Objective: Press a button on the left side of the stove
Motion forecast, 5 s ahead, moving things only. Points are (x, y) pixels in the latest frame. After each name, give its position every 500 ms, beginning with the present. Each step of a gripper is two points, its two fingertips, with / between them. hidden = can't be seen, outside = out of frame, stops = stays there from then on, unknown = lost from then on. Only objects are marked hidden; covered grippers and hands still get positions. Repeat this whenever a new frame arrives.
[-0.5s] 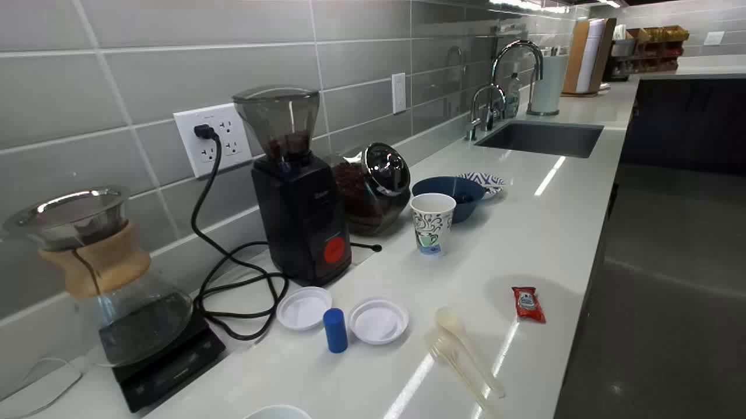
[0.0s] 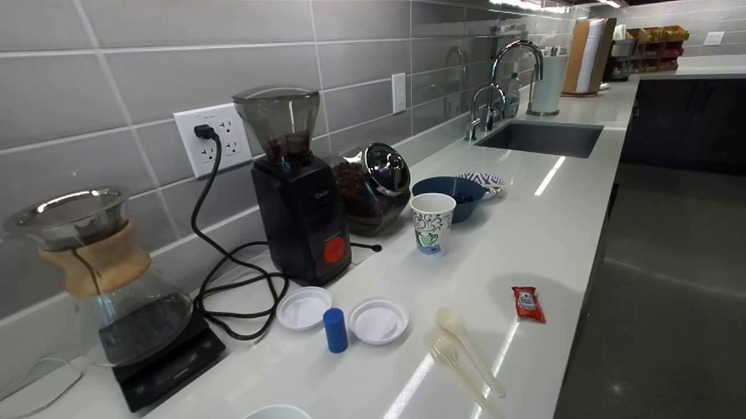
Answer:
gripper: outside outside (731, 281)/(684, 261) (712, 314)/(667, 299) (711, 312)/(666, 297) (697, 336)/(668, 321) (659, 332)/(652, 326) (626, 332)/(626, 332) (604, 325)/(604, 325) (595, 321)/(595, 321) (594, 321)/(594, 321)

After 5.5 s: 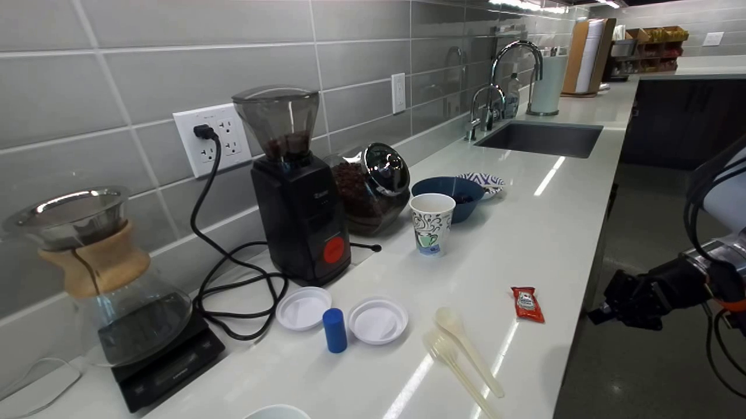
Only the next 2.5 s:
gripper: (592, 322)/(592, 322) (600, 328)/(600, 327) (671, 319)/(670, 319) (723, 252)/(722, 252) outside/(741, 231) outside

